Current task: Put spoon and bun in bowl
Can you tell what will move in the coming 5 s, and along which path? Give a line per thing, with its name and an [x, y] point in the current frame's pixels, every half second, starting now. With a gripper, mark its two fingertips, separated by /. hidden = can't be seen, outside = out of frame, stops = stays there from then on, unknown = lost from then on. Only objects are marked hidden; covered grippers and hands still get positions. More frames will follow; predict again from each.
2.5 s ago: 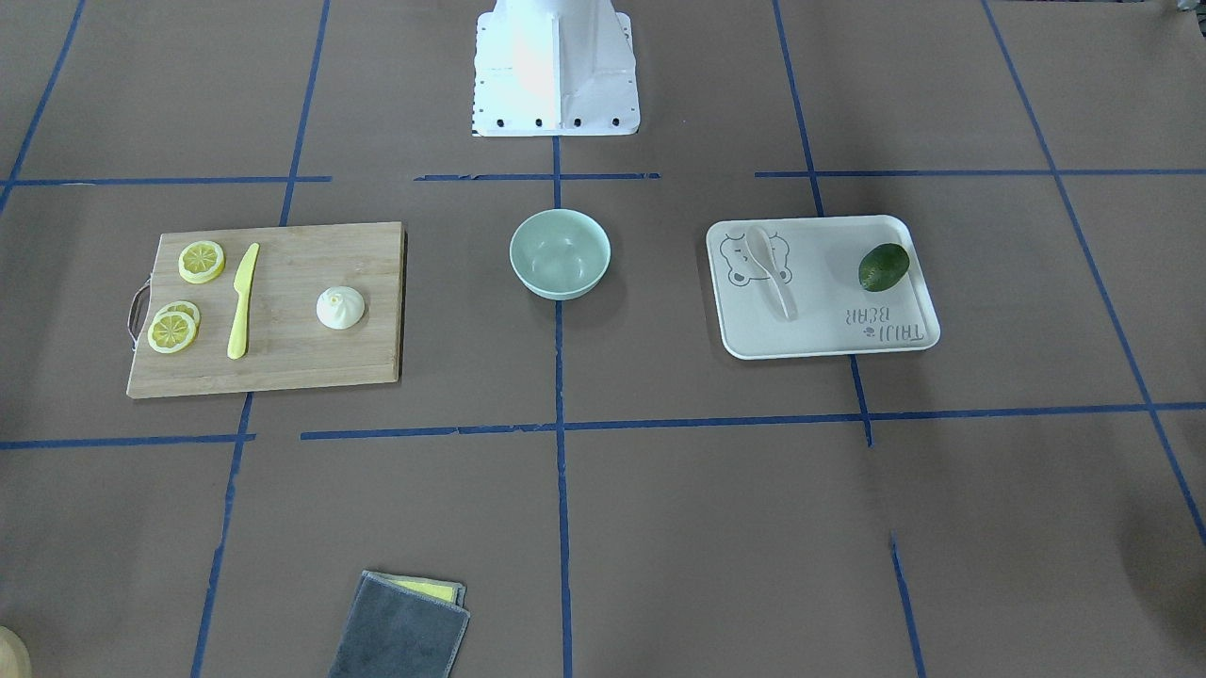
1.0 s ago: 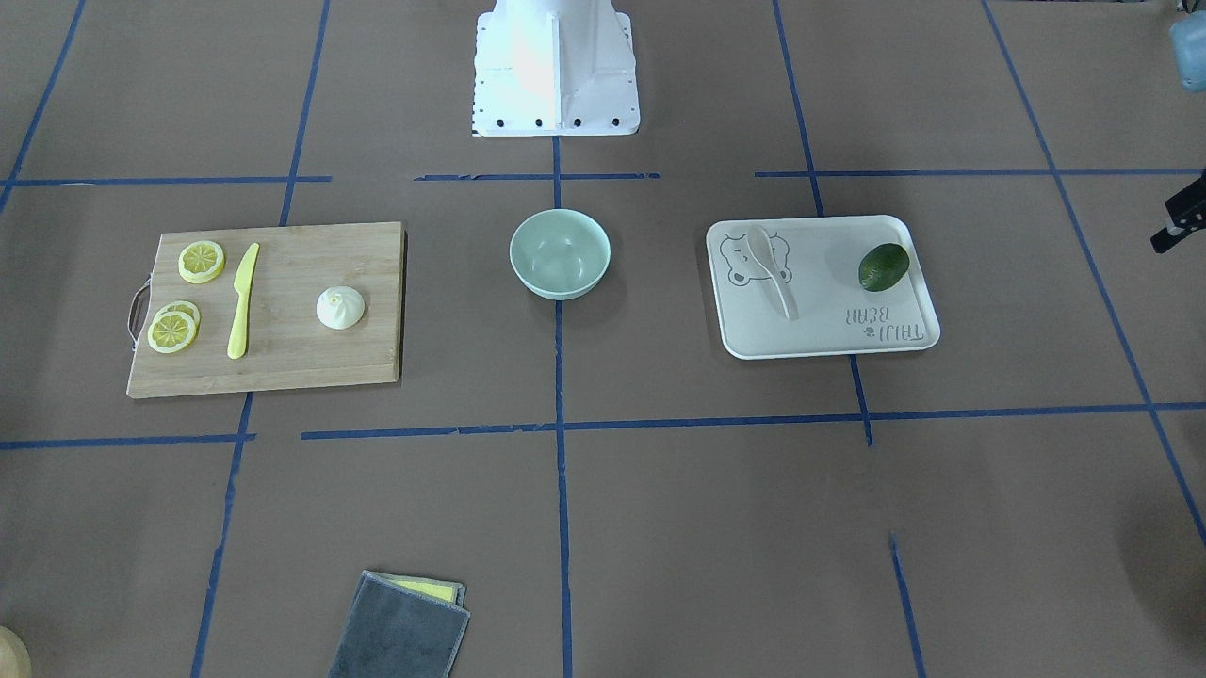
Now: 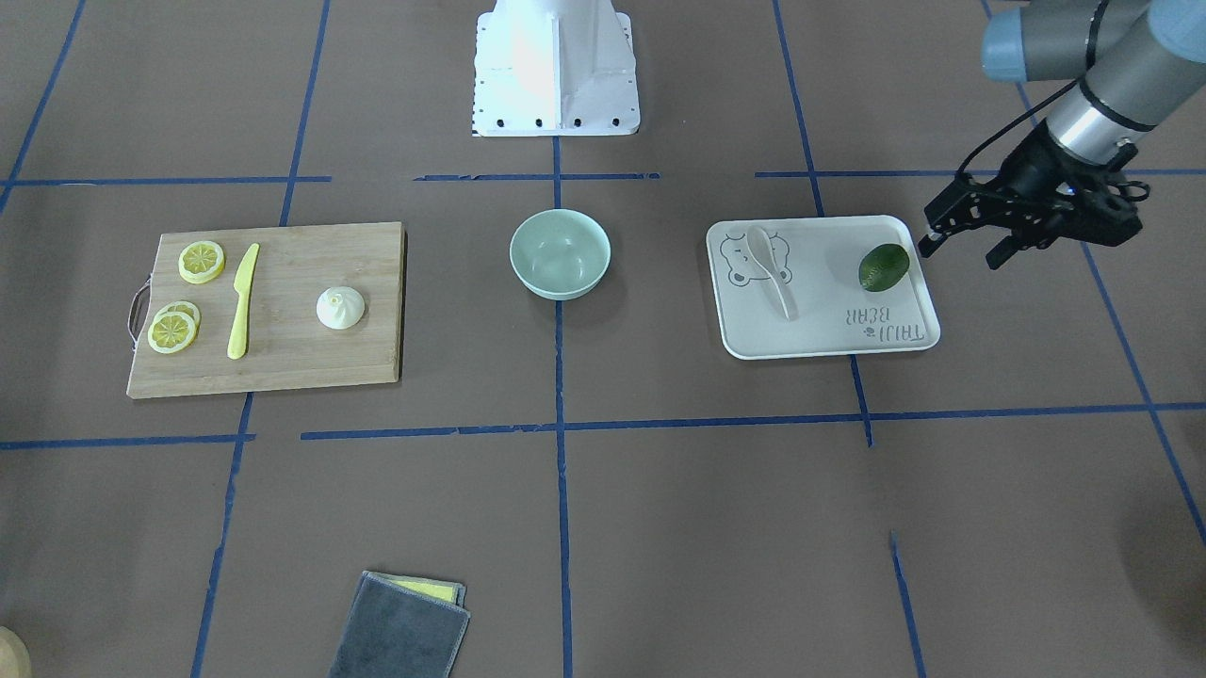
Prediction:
white spoon: [769, 267] [769, 267] [769, 267] [769, 267] [769, 268] [771, 269] [778, 269] [771, 272] [722, 271] [659, 264] [595, 257]
robot's left gripper: [923, 267]/[862, 261] [846, 280]/[788, 281] [816, 294]/[762, 296] [800, 291]/[754, 295] [797, 293]/[759, 297] [787, 294]/[773, 296] [787, 291]/[776, 293] [794, 296]/[783, 298] [719, 298]/[708, 300] [649, 306]/[639, 309] [610, 287]/[599, 290]
robot's right gripper: outside outside outside outside outside outside outside outside [110, 349]/[44, 349] [230, 332]/[166, 331] [309, 317]/[246, 318]

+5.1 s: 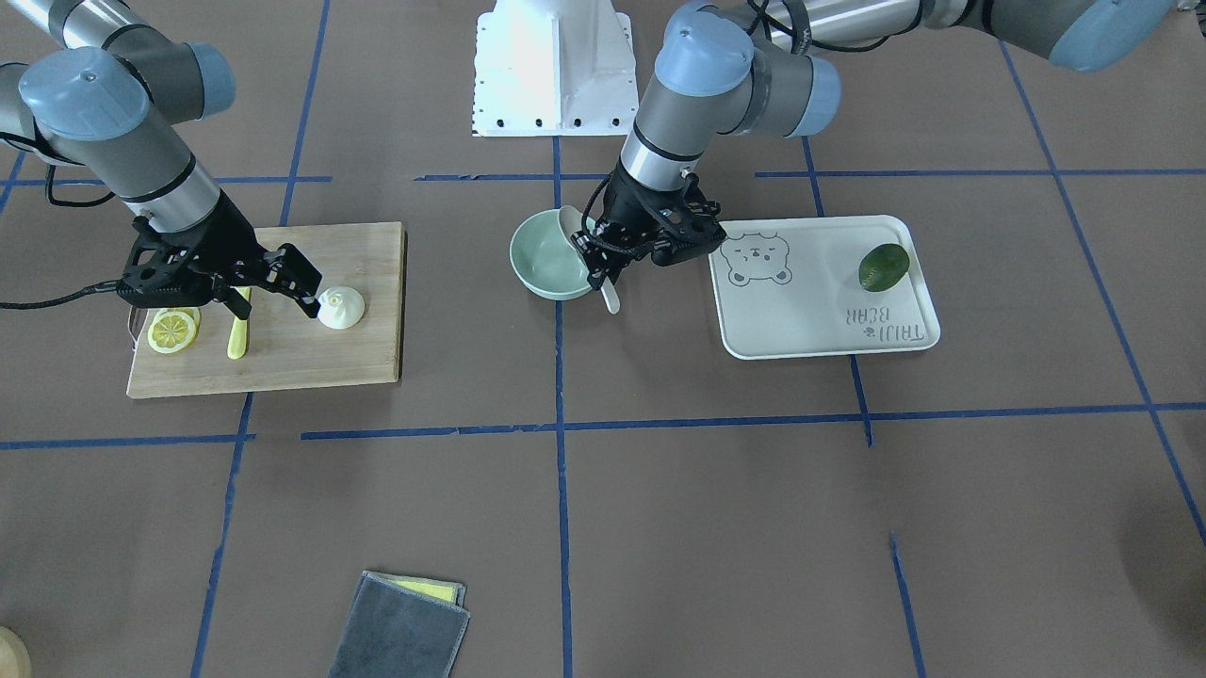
white bun: [339, 307] [339, 307] [339, 307] [339, 307] [339, 307] [338, 304] [418, 287] [518, 268] [533, 267] stops
robot's left gripper: [606, 284]/[596, 287] [590, 274]/[580, 277] [591, 269]/[569, 274] [617, 263]/[560, 275] [626, 264]/[569, 276] [678, 264]/[619, 275] [807, 278]/[743, 287] [961, 290]/[890, 295] [1023, 301]/[950, 301] [1108, 306]/[1033, 302] outside/[1175, 294]
robot's right gripper: [314, 316]/[251, 317] [339, 309]/[276, 310] [360, 305]/[297, 308] [364, 305]/[304, 307] [352, 310]/[323, 311] [341, 306]/[333, 307] [408, 294]/[400, 295] [529, 268]/[521, 268] [574, 257]/[552, 258] [586, 247]/[525, 247] [545, 233]/[475, 231]

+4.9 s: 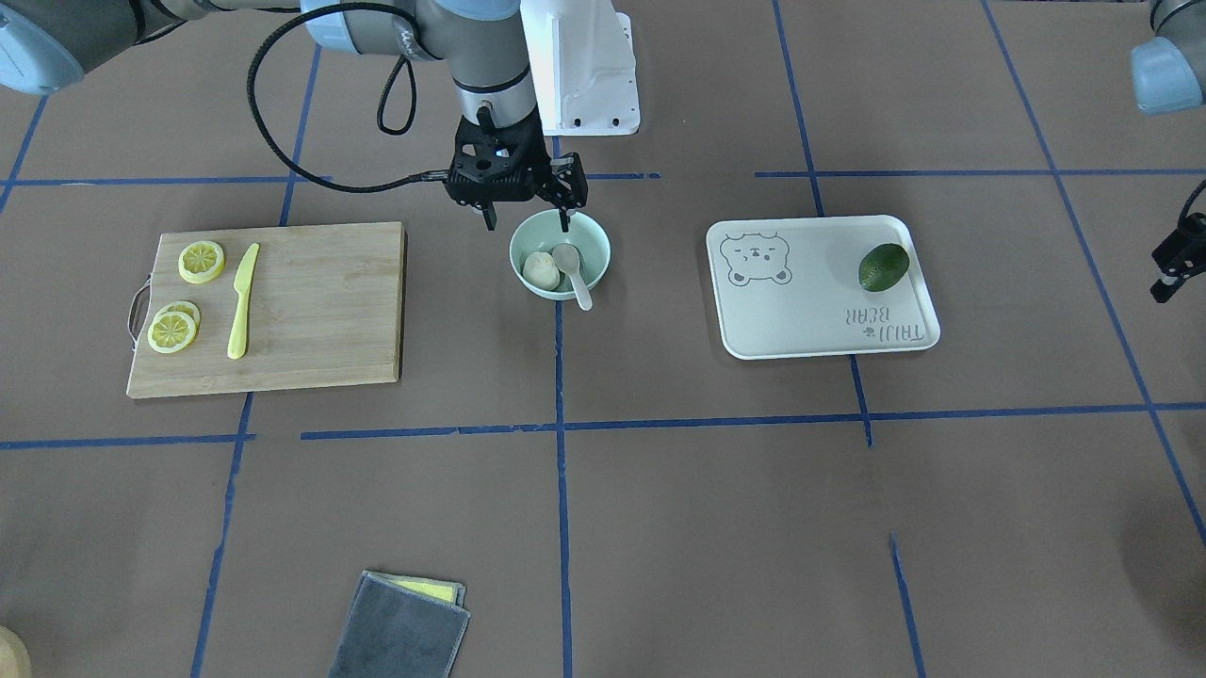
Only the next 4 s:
robot's left gripper: outside/[1157, 297] outside outside stops
robot's right gripper: [559, 233]/[490, 231] [396, 260]/[316, 262] [157, 289]/[65, 299] outside outside outside outside outside outside

